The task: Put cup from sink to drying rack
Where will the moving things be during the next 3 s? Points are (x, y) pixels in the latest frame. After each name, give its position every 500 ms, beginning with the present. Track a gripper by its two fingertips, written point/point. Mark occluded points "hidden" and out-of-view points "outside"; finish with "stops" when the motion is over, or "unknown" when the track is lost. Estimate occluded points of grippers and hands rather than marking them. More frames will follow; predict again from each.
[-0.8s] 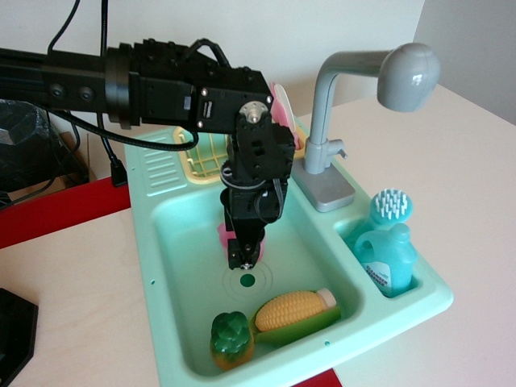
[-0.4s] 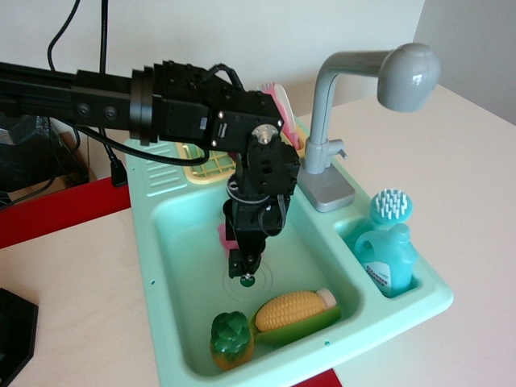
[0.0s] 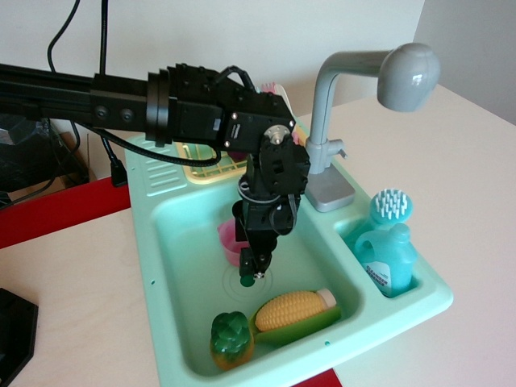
pink cup: (241, 241) (240, 240) (234, 236) (242, 193) (242, 139) (229, 129) (223, 131)
black robot gripper: (246, 273)/(241, 232) (237, 272)/(234, 234) (234, 264)/(232, 234) (246, 218)/(243, 193) (251, 162)/(246, 139) (237, 149)/(233, 128) (231, 149)/(227, 129)

